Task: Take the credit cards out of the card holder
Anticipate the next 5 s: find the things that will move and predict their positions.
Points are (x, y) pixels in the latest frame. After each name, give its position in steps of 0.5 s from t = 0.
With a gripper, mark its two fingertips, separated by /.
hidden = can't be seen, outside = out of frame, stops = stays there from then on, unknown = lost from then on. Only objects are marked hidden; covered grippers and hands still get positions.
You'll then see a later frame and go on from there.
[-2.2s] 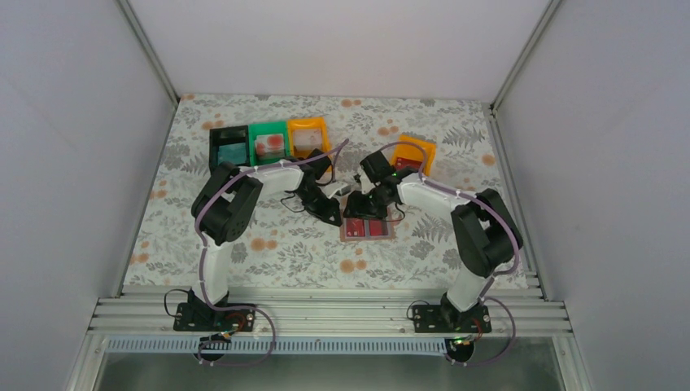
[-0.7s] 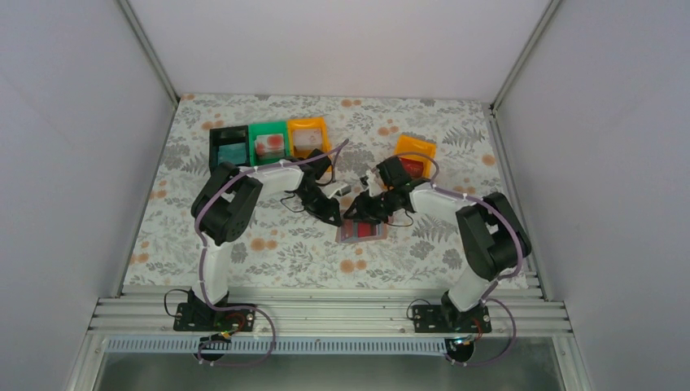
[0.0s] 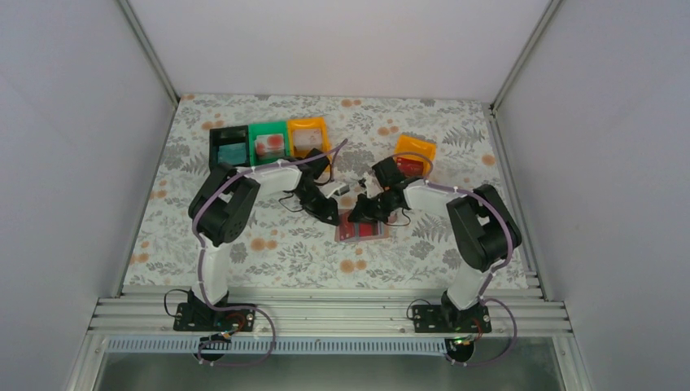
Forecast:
pink card holder: (362, 225) (354, 203) (347, 171) (346, 159) (342, 162) (336, 165) (331, 168) (341, 167) stops
red credit card: (349, 226) (347, 204) (343, 174) (340, 165) (336, 170) (332, 175) (334, 178) (336, 177) (336, 175) stops
robot's left gripper: (336, 223)/(338, 224) (299, 163)/(316, 172) (302, 153)/(311, 175) (331, 163)/(331, 188) (333, 171)/(333, 172) (328, 176)/(328, 177) (330, 180)/(330, 181) (332, 178)/(331, 179) (332, 177)/(332, 178) (332, 173)/(331, 174) (334, 175)/(333, 180)
robot's right gripper: (349, 220)/(349, 220) (351, 201)/(351, 201) (349, 167)/(349, 167) (345, 159)/(345, 159) (341, 170)/(342, 161) (347, 176)/(347, 170) (348, 176)/(348, 169) (356, 189)/(355, 180) (350, 184)/(350, 180) (345, 179)/(345, 179) (350, 177)/(350, 177)

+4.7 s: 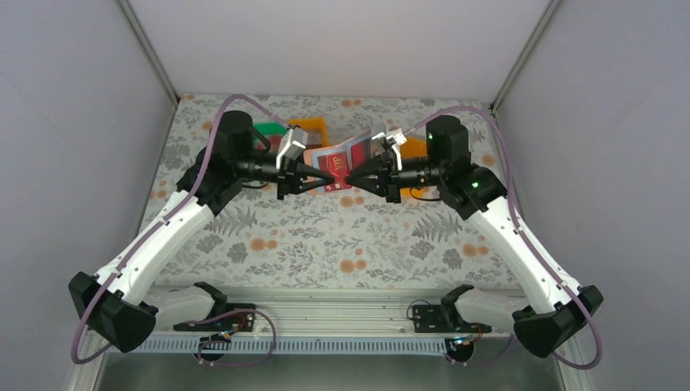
robot's right gripper: (346, 179)/(346, 179) (355, 177)/(355, 177) (355, 181)/(355, 178) (359, 179)/(359, 173) (358, 177)/(358, 171) (356, 177)/(356, 173) (357, 175)/(357, 175) (368, 173)/(368, 169) (359, 181)/(359, 175) (353, 179)/(353, 179) (359, 177)/(359, 177)

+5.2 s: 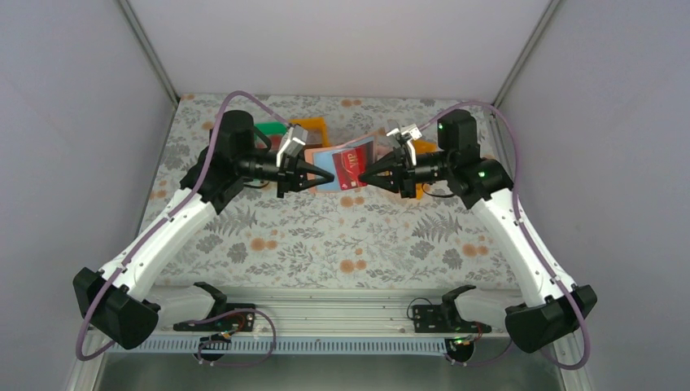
pink card holder: (346, 163) (345, 163) (343, 164) (338, 164) (336, 163) (335, 165) (334, 167) (328, 174) (327, 191) (329, 221) (328, 226)
red credit card: (349, 170) (359, 166) (357, 165) (345, 167) (343, 168) (343, 172) (348, 170) (368, 151) (379, 146) (380, 156) (369, 166)
robot's left gripper: (334, 176)/(334, 177) (333, 177)/(333, 177) (333, 176)/(333, 176) (334, 175)/(333, 183) (334, 178)/(334, 178) (333, 180)/(333, 181) (334, 180)/(334, 181) (331, 181)/(331, 182) (322, 202)/(322, 202) (326, 227)/(327, 227) (297, 211)/(308, 218)
robot's right gripper: (360, 177)/(360, 177) (376, 170)/(376, 170) (369, 171)/(369, 170) (357, 172)/(357, 171) (354, 172)/(354, 169) (348, 168)/(349, 164) (355, 164)/(355, 164) (371, 143)/(371, 142) (385, 139)/(386, 139) (383, 151)/(384, 151) (377, 156)/(377, 156)

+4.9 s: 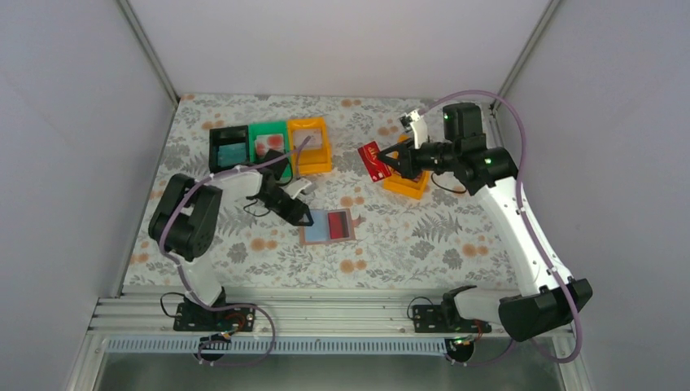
red credit card: (375, 162) (345, 185) (334, 195) (327, 183) (329, 163) (348, 134) (424, 148) (414, 160) (408, 158) stops
robot's left gripper: (302, 218)/(312, 224) (307, 164)/(311, 181) (321, 195)/(321, 196) (321, 180)/(321, 180) (323, 160)/(323, 160) (309, 142)/(323, 158) (258, 172)/(284, 172) (247, 175)/(274, 171) stops
robot's right gripper: (379, 155)/(379, 155) (348, 177)/(348, 177) (325, 193)/(325, 193) (340, 189)/(355, 163) (336, 164)/(340, 156) (352, 139)/(352, 139) (429, 149)/(430, 149) (415, 157)/(416, 157) (410, 153)/(411, 154) (408, 154)/(409, 154) (406, 158)/(406, 158)

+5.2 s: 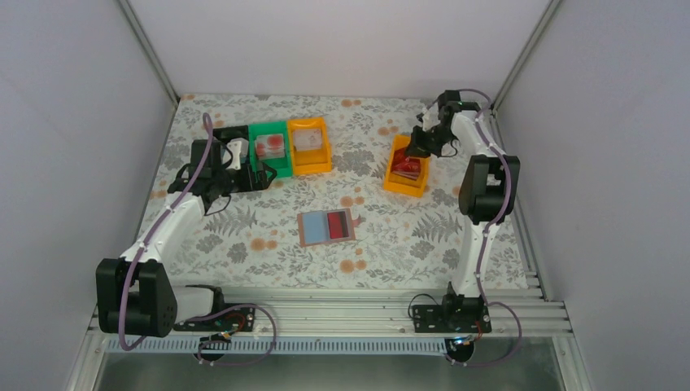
robot's left gripper: (249, 177)/(275, 172) (250, 177)/(275, 172) (250, 177)/(275, 172) (250, 177)/(275, 172) (250, 177)/(276, 172) (250, 176)/(276, 172) (253, 181)/(278, 179) (275, 199)/(300, 203) (278, 215)/(302, 218) stops
robot's right gripper: (405, 153)/(405, 153) (407, 152)/(410, 154) (410, 152)/(412, 153) (408, 154)/(408, 154) (415, 152)/(416, 153) (410, 149)/(423, 154) (407, 149)/(423, 155) (350, 175)/(371, 173) (325, 239)/(355, 232) (326, 238)/(355, 231) (323, 223)/(353, 218)

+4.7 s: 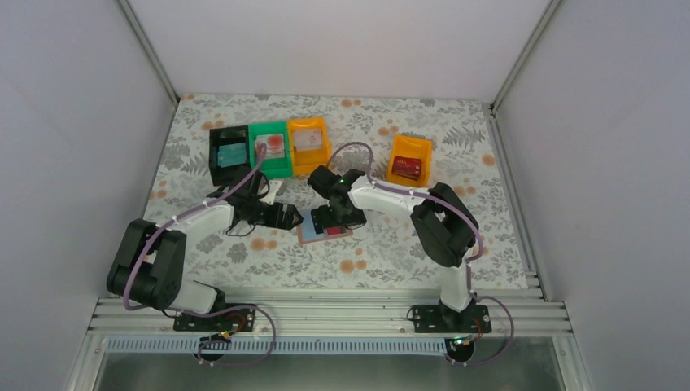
pink card holder: (325, 225) (330, 220) (335, 216) (324, 195) (312, 174) (307, 165) (307, 170) (304, 177) (309, 184) (314, 186) (318, 184)
robot's left gripper: (278, 218)/(302, 220) (278, 217)/(302, 220) (278, 217)/(302, 220) (289, 196)/(309, 202) (287, 185)/(304, 192) (295, 182)/(304, 190) (296, 178)/(296, 179) (298, 185)/(298, 185) (300, 195)/(300, 195) (303, 195)/(303, 196) (306, 198)/(306, 199)
robot's right gripper: (320, 229)/(350, 222) (327, 224)/(355, 218) (333, 222)/(347, 219) (333, 206)/(335, 205) (325, 168)/(328, 167) (318, 163)/(321, 162) (313, 172)/(321, 166) (327, 174)/(339, 161) (332, 181)/(343, 162) (336, 187)/(343, 164) (337, 182)/(340, 158)

